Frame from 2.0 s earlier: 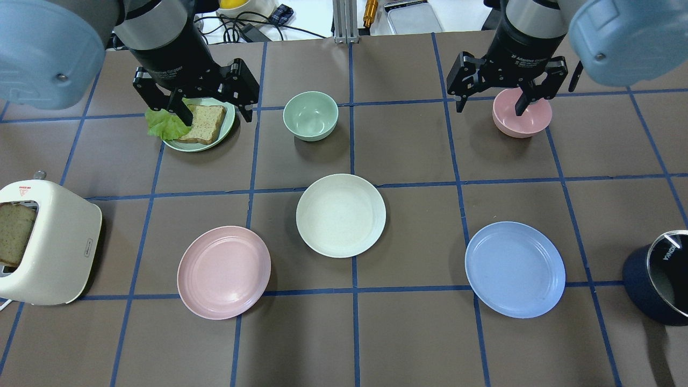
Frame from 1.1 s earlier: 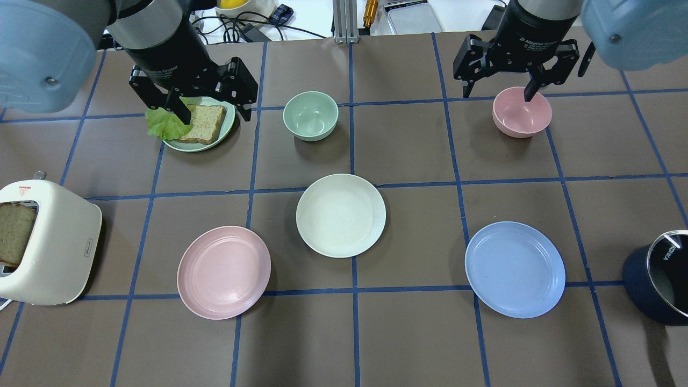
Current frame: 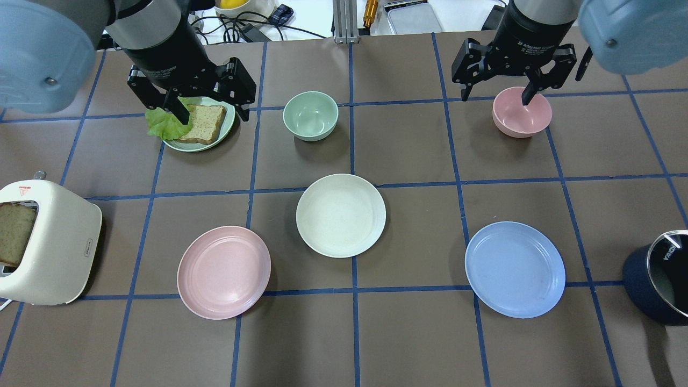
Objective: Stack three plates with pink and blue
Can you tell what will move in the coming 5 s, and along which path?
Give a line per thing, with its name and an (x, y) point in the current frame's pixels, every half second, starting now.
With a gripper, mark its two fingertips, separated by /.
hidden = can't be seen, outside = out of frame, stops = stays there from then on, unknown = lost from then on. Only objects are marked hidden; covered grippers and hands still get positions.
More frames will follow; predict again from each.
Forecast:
robot's right gripper: (466, 97)/(521, 101) (467, 98)/(522, 102) (467, 100)/(523, 104) (467, 106)/(522, 109) (473, 115)/(528, 118) (493, 131)/(548, 133) (499, 144)/(553, 146) (521, 170)/(573, 171) (543, 204)/(592, 204) (555, 237)/(601, 235) (552, 254)/(595, 254)

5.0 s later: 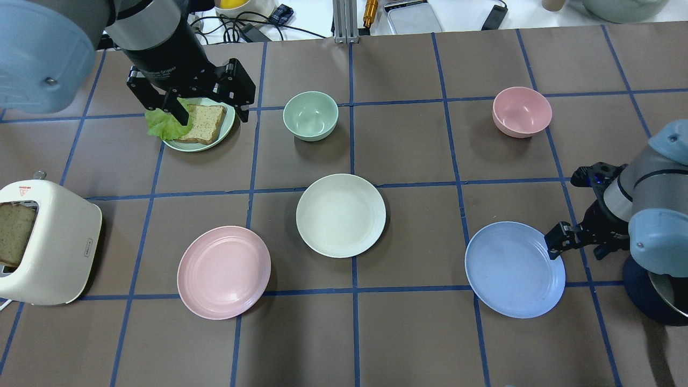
pink plate: (224, 272) (224, 272) (224, 272) (224, 272) (224, 272) (224, 271) (227, 256) (247, 218) (297, 202) (340, 197) (341, 207)
blue plate: (515, 269) (515, 269) (515, 269) (515, 269) (515, 269) (511, 268) (512, 266) (513, 261) (514, 256) (518, 242) (521, 237)
robot's left gripper: (188, 120)/(244, 117) (203, 156)/(256, 154) (238, 221)/(285, 224) (247, 262)/(288, 266) (255, 274)/(282, 278) (264, 276)/(273, 278) (269, 261)/(271, 261) (289, 220)/(291, 220) (338, 210)/(339, 210) (374, 203)/(375, 203) (378, 210)/(380, 210)
robot's right gripper: (552, 254)/(594, 255) (547, 255)/(589, 259) (545, 255)/(581, 259) (543, 257)/(576, 261) (545, 262)/(567, 264) (550, 268)/(555, 268) (552, 266)/(555, 267) (555, 262)/(558, 263) (558, 257)/(560, 257) (565, 242)/(567, 243) (568, 237)/(570, 237)

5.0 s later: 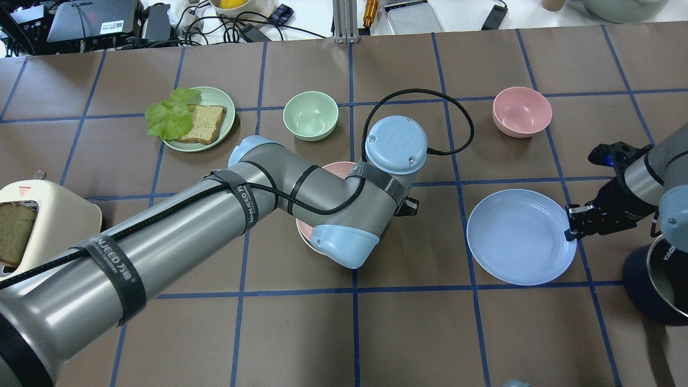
blue plate: (521, 236) (521, 227) (477, 212) (405, 193) (356, 184) (339, 186) (340, 192) (340, 195) (340, 200) (340, 206) (341, 211)
robot's left gripper: (378, 210)/(380, 211) (361, 209)/(386, 214) (311, 187)/(358, 190) (255, 184)/(308, 184) (213, 174)/(268, 172) (206, 166)/(262, 164) (205, 164)/(261, 162) (193, 153)/(249, 149) (188, 150)/(244, 144) stops
robot's right gripper: (568, 237)/(570, 237) (573, 230)/(575, 230) (536, 220)/(538, 220) (451, 203)/(453, 204) (393, 185)/(395, 185) (382, 193)/(384, 193) (382, 197)/(384, 197) (382, 201)/(384, 201) (382, 203)/(385, 204) (376, 176)/(405, 183) (407, 145)/(451, 149)

